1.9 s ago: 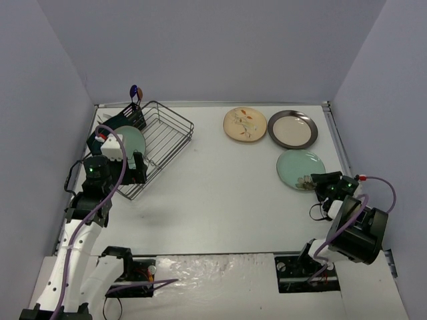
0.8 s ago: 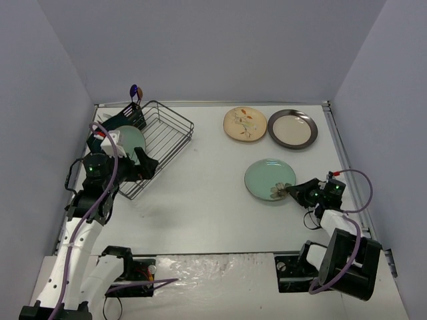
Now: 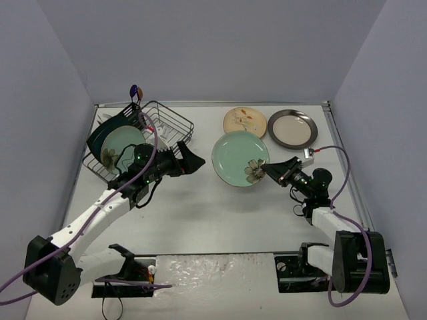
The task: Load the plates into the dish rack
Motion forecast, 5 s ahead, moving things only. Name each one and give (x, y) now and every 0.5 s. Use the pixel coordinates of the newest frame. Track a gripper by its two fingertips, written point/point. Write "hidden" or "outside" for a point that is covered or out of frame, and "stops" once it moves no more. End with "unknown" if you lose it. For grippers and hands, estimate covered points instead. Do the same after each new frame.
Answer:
green plate with flower: (240, 159) (230, 159) (225, 165) (196, 148) (141, 137) (125, 145) (127, 151) (129, 155) stops
robot's left gripper: (187, 162)/(204, 160) (207, 158)/(218, 156) (210, 157)/(212, 157) (188, 148)/(191, 149) (123, 122)/(126, 124) (116, 134)/(118, 136) (122, 140)/(124, 142) (118, 136)/(126, 143) (95, 121)/(122, 131) (100, 154)/(128, 152) (114, 172)/(140, 171)
robot's right gripper: (262, 165)/(262, 166) (252, 163)/(252, 164) (250, 164)/(250, 166) (248, 163)/(256, 167) (247, 167)/(257, 171) (247, 168)/(257, 172) (247, 169)/(257, 173) (247, 170)/(258, 175) (255, 158)/(269, 167) (256, 145)/(270, 158) (252, 134)/(262, 145)

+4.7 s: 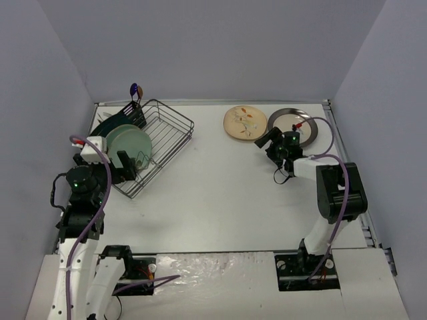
beige plate with bird pattern: (245, 124) (245, 124) (244, 123) (243, 135) (236, 149) (226, 153) (227, 154) (211, 166) (163, 144) (137, 142) (137, 148)
robot's left gripper: (107, 162)/(134, 160) (114, 172)/(140, 171) (114, 172)/(140, 171) (122, 173)/(146, 171) (149, 166)/(167, 161) (184, 157)/(201, 152) (207, 154)/(212, 153) (201, 156)/(204, 156) (153, 130)/(156, 131) (131, 129)/(134, 131) (131, 136)/(133, 138)
robot's right gripper: (256, 143)/(268, 156) (251, 132)/(261, 143) (255, 137)/(256, 139) (256, 145)/(256, 147) (255, 160)/(256, 161) (249, 160)/(249, 161) (247, 161)/(248, 162) (244, 164)/(249, 169) (243, 168)/(255, 172) stops

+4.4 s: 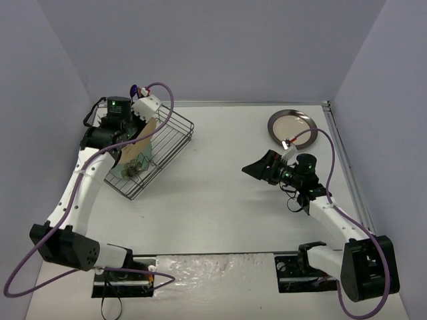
beige plate with bird pattern: (137, 141) (137, 147) (137, 153) (136, 159) stops
cream plate with dark metallic rim: (292, 129) (292, 129) (292, 129) (292, 129) (292, 129) (292, 129) (291, 129) (276, 129) (250, 130) (229, 137) (226, 142)
robot's left gripper: (130, 126)/(134, 129) (129, 134)/(132, 137) (134, 146)/(137, 148) (124, 134)/(142, 147) (94, 136)/(125, 138) (108, 175)/(135, 172) (108, 175)/(135, 171) (121, 172)/(146, 169) (157, 152)/(176, 147) (188, 143)/(205, 138) (204, 141)/(206, 141)
robot's right gripper: (243, 169)/(254, 173) (242, 169)/(254, 174) (242, 170)/(254, 174) (250, 161)/(266, 169) (290, 151)/(303, 167) (298, 139)/(306, 154) (300, 141)/(302, 145) (294, 151)/(294, 153) (270, 137)/(270, 138) (251, 143)/(251, 144) (247, 148)/(248, 149)

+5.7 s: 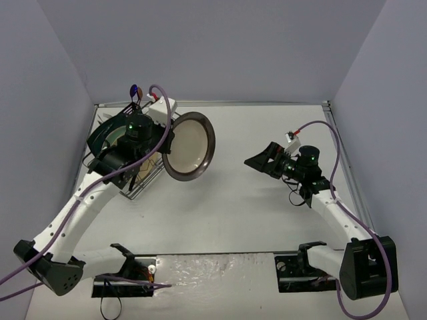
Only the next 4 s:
cream plate with dark metallic rim: (189, 146) (147, 140) (139, 146) (140, 157) (142, 162) stops
robot's left gripper: (172, 134)/(173, 134) (133, 120)/(135, 121) (131, 133)/(132, 135) (137, 141)/(138, 143) (130, 137)/(141, 148) (97, 129)/(128, 139) (55, 195)/(91, 186) (59, 209)/(93, 200) (59, 209)/(93, 199)
robot's right gripper: (246, 161)/(258, 167) (246, 167)/(259, 172) (247, 168)/(259, 173) (247, 169)/(259, 174) (248, 170)/(261, 175) (258, 160)/(275, 163) (285, 148)/(310, 150) (305, 160)/(336, 163) (307, 162)/(338, 166)

